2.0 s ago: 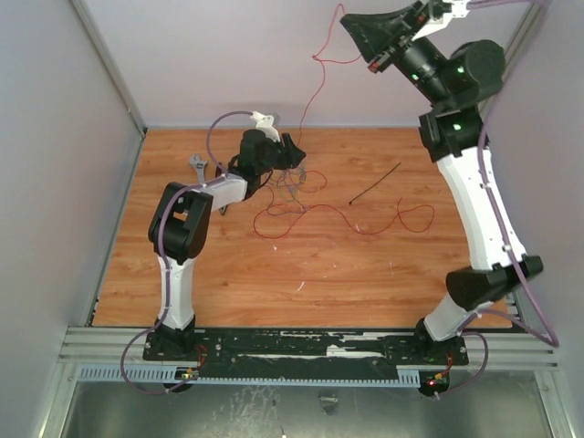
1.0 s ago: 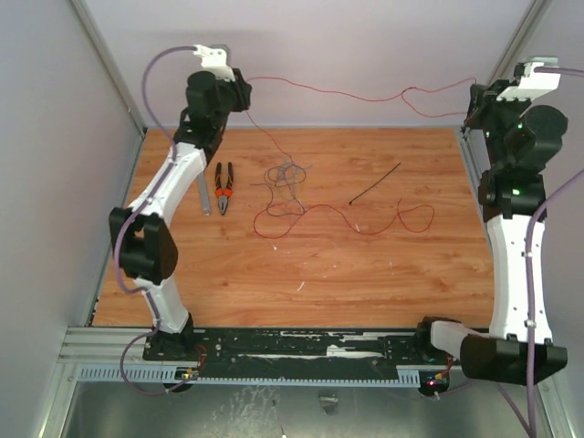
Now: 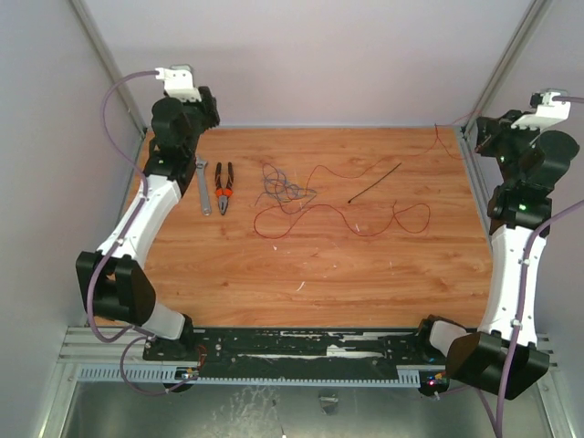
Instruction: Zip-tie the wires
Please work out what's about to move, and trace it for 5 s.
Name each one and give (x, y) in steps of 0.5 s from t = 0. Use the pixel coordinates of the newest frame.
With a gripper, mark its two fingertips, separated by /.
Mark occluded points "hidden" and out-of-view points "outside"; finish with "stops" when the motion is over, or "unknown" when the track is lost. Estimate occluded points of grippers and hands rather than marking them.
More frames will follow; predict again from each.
red wire: (388, 158) (403, 154) (403, 150) (401, 143) (358, 107) (358, 109) (351, 130) (354, 170) (361, 186) (365, 193) (366, 205)
purple wire: (287, 191) (287, 191) (287, 191) (287, 189) (282, 180) (257, 175) (246, 172) stops
grey wire: (284, 188) (284, 188) (285, 188) (286, 186) (277, 164) (244, 163) (230, 162) stops
left gripper: (218, 120)/(211, 125) (298, 159)/(284, 171) (303, 167)/(295, 175) (303, 158)/(299, 163) (253, 68)/(251, 71) (240, 75)/(238, 78) (223, 98)/(221, 101) (231, 147)/(230, 149) (250, 181)/(248, 183) (261, 201)/(259, 204) (269, 215)/(267, 218)
right gripper: (478, 119)/(478, 122) (476, 93)/(477, 97) (477, 93)/(478, 96) (477, 92)/(477, 96) (464, 96)/(465, 100) (459, 100)/(460, 103) (455, 116)/(455, 120) (450, 146)/(451, 150) (463, 161)/(463, 165) (474, 172)/(473, 175) (465, 191)/(465, 194)

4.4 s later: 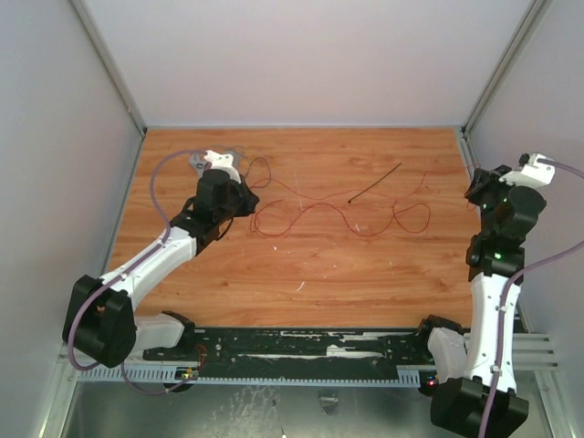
red wire: (365, 192) (366, 203) (366, 215) (366, 224) (365, 221) (365, 221) (356, 221) stops
purple wire: (246, 172) (246, 172) (246, 172) (246, 172) (246, 172) (246, 172) (246, 172) (246, 172) (246, 172) (246, 172) (251, 148)
left gripper: (259, 199)/(257, 202) (268, 213)/(265, 216) (277, 227)/(274, 230) (285, 239)/(279, 240) (292, 237)/(275, 236) (291, 230)/(268, 229) (243, 173)/(229, 186) (231, 179)/(213, 196) (229, 183)/(210, 199) (230, 184)/(211, 201) (234, 183)/(215, 200)
right gripper: (475, 169)/(474, 172) (466, 188)/(466, 191) (457, 206)/(458, 210) (449, 220)/(452, 225) (449, 213)/(457, 225) (443, 205)/(453, 217) (373, 155)/(383, 169) (303, 150)/(311, 160) (274, 160)/(281, 169) (264, 171)/(269, 177) (268, 127)/(271, 131)

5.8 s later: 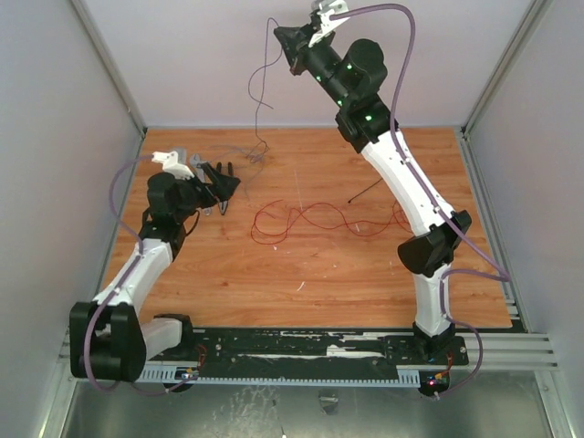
purple wire: (261, 95) (261, 96) (263, 97) (268, 99) (272, 100) (272, 100) (272, 100) (275, 97) (298, 93) (321, 90) (344, 86)
left gripper: (240, 181)/(223, 198) (262, 167)/(245, 183) (257, 151)/(249, 163) (255, 159)/(248, 171) (255, 165)/(247, 178) (262, 165)/(249, 182) (265, 155)/(256, 167) (266, 154)/(263, 158) (239, 147)/(236, 151) (210, 141)/(207, 144) (181, 134)/(179, 137)
right gripper: (275, 30)/(276, 33) (275, 32)/(276, 35) (279, 30)/(280, 33) (282, 35)/(283, 38) (285, 40)/(285, 43) (283, 42)/(284, 45) (284, 40)/(285, 43) (295, 35)/(296, 38) (347, 41)/(348, 43) (400, 47)/(401, 49) (453, 53)/(454, 55)

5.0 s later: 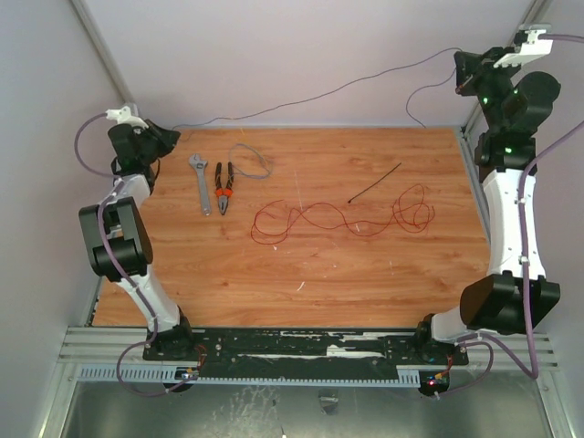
purple wire: (345, 86) (379, 121) (369, 121) (362, 118) (362, 118) (361, 113) (369, 107) (385, 131) (379, 133) (383, 151) (382, 159)
grey wire: (251, 162) (251, 162) (251, 162) (251, 162) (252, 162) (254, 161) (244, 155) (243, 156) stops
left gripper: (180, 133)/(178, 137) (201, 150)/(186, 163) (253, 159)/(238, 166) (287, 173)/(272, 176) (285, 173)/(274, 175) (262, 145)/(259, 148) (213, 138)/(212, 141) (190, 153)/(188, 156) (188, 164)/(186, 166) (180, 170)/(179, 172) (175, 170)/(173, 172)
right gripper: (455, 53)/(456, 56) (434, 51)/(435, 54) (425, 48)/(426, 51) (421, 48)/(422, 51) (421, 50)/(422, 52) (425, 48)/(426, 51) (440, 50)/(440, 53) (460, 57)/(460, 60) (467, 78)/(467, 82) (495, 100)/(494, 103) (495, 109)/(494, 113)

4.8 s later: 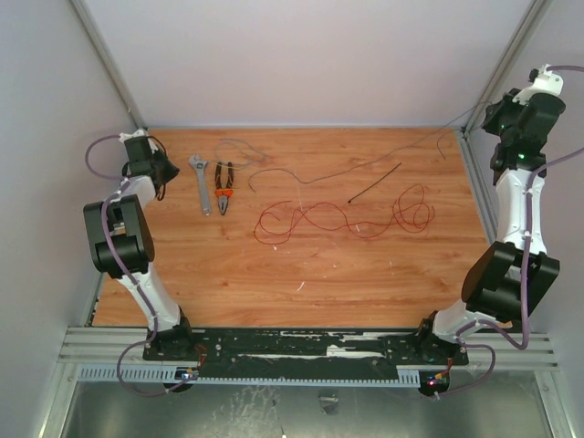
purple wire: (381, 158) (385, 161) (395, 163) (399, 161) (415, 167) (464, 191) (448, 149) (394, 97) (378, 110) (381, 133) (390, 149)
left gripper: (179, 170)/(177, 172) (168, 170)/(166, 172) (167, 170)/(165, 172) (167, 170)/(165, 172) (166, 171)/(164, 173) (172, 170)/(169, 173) (209, 164)/(198, 168) (237, 148)/(220, 155) (273, 159)/(255, 164) (308, 163)/(290, 166) (333, 163)/(315, 164)
right gripper: (487, 107)/(486, 110) (509, 113)/(507, 117) (523, 120)/(522, 123) (528, 123)/(526, 127) (539, 126)/(537, 129) (529, 134)/(530, 138) (493, 93)/(494, 97) (429, 27)/(430, 31) (410, 38)/(411, 41) (411, 66)/(412, 69) (419, 90)/(420, 93)

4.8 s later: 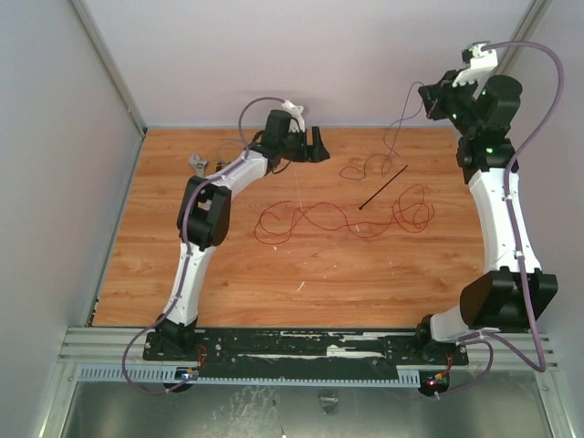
purple wire: (390, 149) (391, 150) (391, 150) (392, 149) (394, 148) (400, 146) (405, 153) (376, 191) (364, 208) (363, 218) (359, 227)
left gripper: (328, 157)/(310, 159) (341, 173)/(324, 173) (337, 182)/(323, 177) (336, 189)/(325, 180) (338, 191)/(329, 183) (335, 192)/(330, 186) (318, 180)/(315, 177) (276, 199)/(274, 198) (258, 227)/(255, 226) (263, 237)/(260, 236) (270, 244)/(266, 243)
right gripper: (419, 89)/(420, 91) (420, 93)/(421, 96) (420, 94)/(421, 96) (421, 93)/(422, 96) (423, 92)/(424, 95) (432, 93)/(432, 96) (454, 101)/(455, 104) (451, 147)/(451, 151) (454, 169)/(453, 173) (449, 194)/(450, 198) (439, 213)/(440, 217)

